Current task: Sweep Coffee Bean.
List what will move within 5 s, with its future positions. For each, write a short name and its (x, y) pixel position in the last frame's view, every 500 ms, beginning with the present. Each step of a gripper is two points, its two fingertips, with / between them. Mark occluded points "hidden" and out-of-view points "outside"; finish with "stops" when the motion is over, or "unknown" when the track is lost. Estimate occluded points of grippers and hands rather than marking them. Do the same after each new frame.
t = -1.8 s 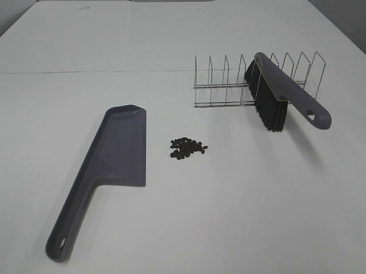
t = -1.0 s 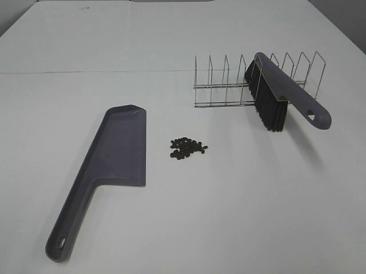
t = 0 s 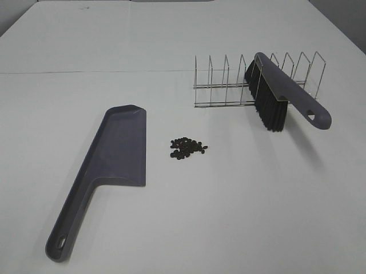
left gripper: outside outside outside outside outside outside outside (9, 194)/(77, 194) (42, 198)/(105, 201) (62, 202)/(116, 205) (76, 202)/(105, 204)

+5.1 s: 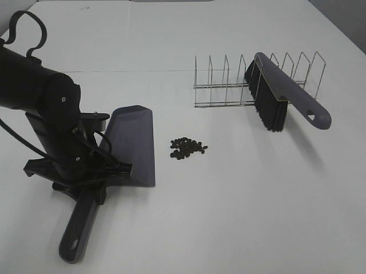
grey dustpan: (115, 168) (112, 165) (109, 162) (106, 161) (93, 160) (91, 163) (90, 164) (89, 166) (90, 165) (91, 164) (97, 168)
grey brush with black bristles: (280, 93) (280, 93) (280, 93) (280, 93) (280, 93) (280, 93) (280, 93) (280, 93) (280, 93) (281, 94) (302, 86)
left gripper: (79, 201)/(101, 204) (74, 196)/(95, 200) (68, 191)/(89, 196) (63, 189)/(84, 194) (49, 187)/(71, 193) (46, 190)/(69, 196) (45, 191)/(68, 197) (44, 192)/(67, 198) (45, 191)/(68, 197) (46, 191)/(69, 197) (52, 194)/(75, 200)
right gripper: outside outside outside outside outside (302, 70)/(365, 73) (258, 79)/(303, 81) (251, 93)/(292, 92) (260, 96)/(287, 94) (267, 97)/(284, 95) (284, 88)/(305, 85)

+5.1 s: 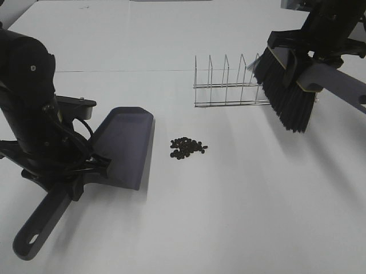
grey dustpan: (98, 168) (107, 172) (116, 169) (120, 166) (122, 165) (123, 165) (123, 164) (124, 164) (126, 163) stops
grey brush with black bristles: (306, 84) (313, 91) (314, 95) (288, 128) (244, 147) (193, 159) (152, 155) (151, 135) (171, 115) (207, 113) (243, 126)
pile of dark coffee beans: (186, 148) (186, 148) (186, 148) (186, 148) (186, 148) hidden hidden (128, 147) stops
left gripper: (53, 195)/(76, 200) (63, 199)/(85, 205) (74, 196)/(94, 203) (79, 192)/(99, 199) (81, 191)/(100, 197) (82, 190)/(101, 197) (82, 190)/(101, 196) (83, 189)/(102, 196) (84, 188)/(104, 195) stops
right gripper: (287, 86)/(308, 83) (296, 95)/(318, 91) (294, 101)/(317, 97) (267, 131)/(287, 127) (225, 147)/(242, 144) (175, 151)/(196, 150) (138, 151)/(161, 153) (138, 132)/(161, 133) (156, 111)/(178, 109) (188, 114)/(209, 111) (220, 124)/(242, 120)

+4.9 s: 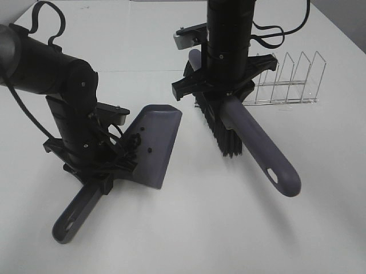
grey brush with black bristles: (237, 123) (288, 145) (341, 157) (327, 146) (314, 134) (307, 123) (304, 113) (298, 103) (295, 94) (291, 91) (291, 84)
left gripper: (86, 188)/(106, 195) (86, 188)/(107, 195) (87, 188)/(107, 195) (88, 188)/(108, 195) (89, 189)/(110, 195) (89, 189)/(110, 195) (91, 190)/(112, 196) (92, 191)/(113, 196) stops
right gripper: (215, 121)/(237, 117) (265, 144)/(290, 140) (332, 166)/(358, 161) (315, 153)/(338, 149) (296, 139)/(318, 135) (289, 125)/(310, 121) (287, 115)/(307, 111) (282, 105)/(302, 103) (279, 96)/(298, 94) (275, 93)/(295, 92) (261, 83)/(300, 84)

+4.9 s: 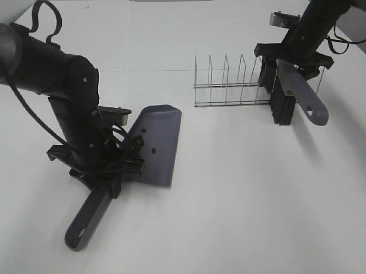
grey dustpan: (134, 164) (134, 164) (134, 164) (134, 164) (134, 164) (140, 158) (146, 146) stops
grey brush with black bristles: (290, 86) (293, 74) (296, 89) (297, 93) stops
pile of dark coffee beans: (134, 147) (134, 147) (134, 147) (134, 147) (134, 147) (137, 143) (140, 136) stops
left gripper: (94, 193)/(115, 198) (94, 193)/(115, 198) (94, 193)/(115, 198) (94, 193)/(115, 198) (94, 193)/(115, 198) (100, 186)/(120, 191) (108, 174)/(128, 178) (107, 173)/(133, 177) (99, 166)/(130, 171) (37, 115)/(53, 119) (0, 84)/(7, 88)
right gripper: (261, 86)/(298, 87) (263, 65)/(315, 66) (269, 76)/(307, 78) (271, 79)/(307, 82) (283, 74)/(323, 75) (307, 84)/(349, 83) (338, 117)/(365, 117) outside outside outside outside

